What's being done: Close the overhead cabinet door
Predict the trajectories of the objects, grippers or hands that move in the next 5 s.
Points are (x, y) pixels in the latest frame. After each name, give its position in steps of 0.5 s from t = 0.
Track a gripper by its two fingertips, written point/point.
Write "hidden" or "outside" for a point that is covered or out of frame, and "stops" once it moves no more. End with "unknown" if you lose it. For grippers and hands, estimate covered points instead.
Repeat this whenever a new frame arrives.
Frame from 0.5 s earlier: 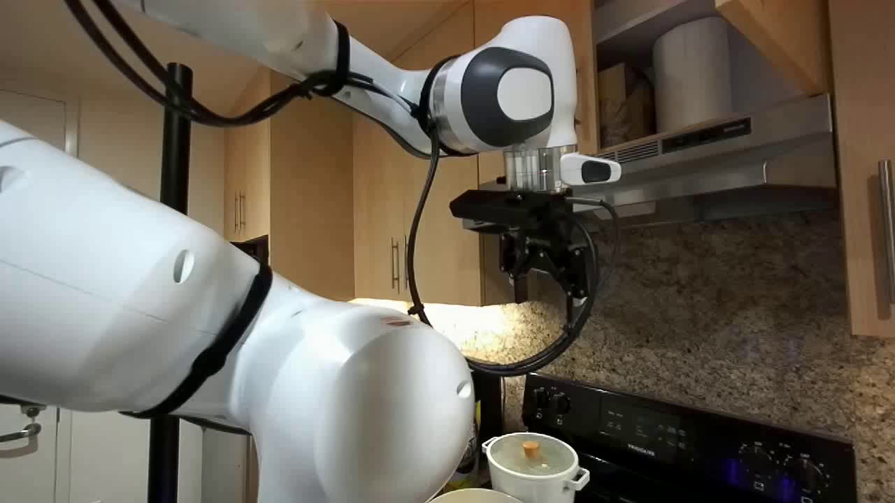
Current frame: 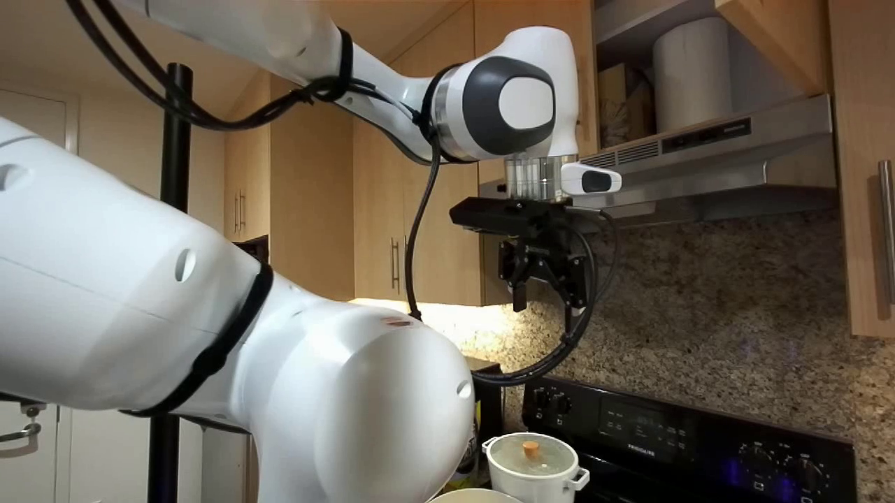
gripper: (571, 331)/(523, 312) (571, 331)/(523, 312) (573, 326)/(525, 308) (568, 316)/(519, 299) (574, 279)/(522, 270) (598, 190)/(542, 197) (626, 40)/(571, 73) outside outside outside outside

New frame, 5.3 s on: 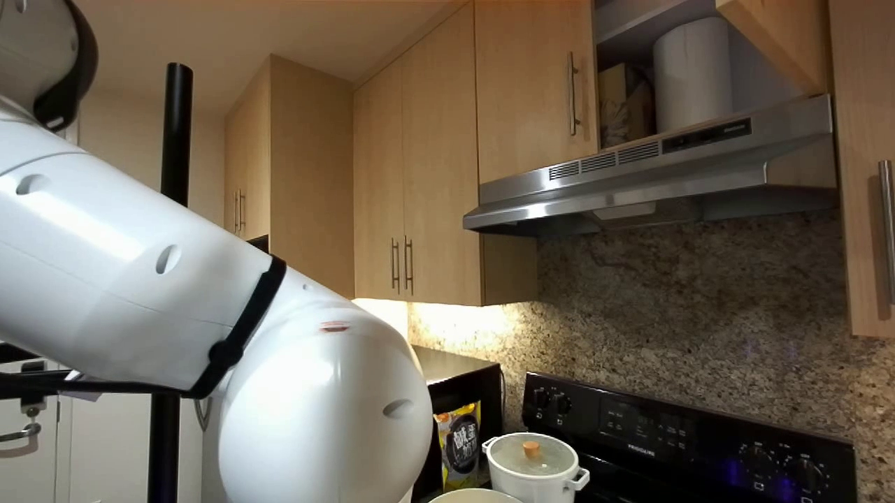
wooden cabinet door with metal handle: (785, 34) (785, 34) (784, 34) (783, 34) (777, 34) (750, 36) (714, 43) (701, 49) (697, 53) stops
gripper: outside outside outside outside outside outside outside outside/(581, 6) (620, 12)/(572, 34) (620, 28)/(574, 46) (605, 51)/(563, 63)

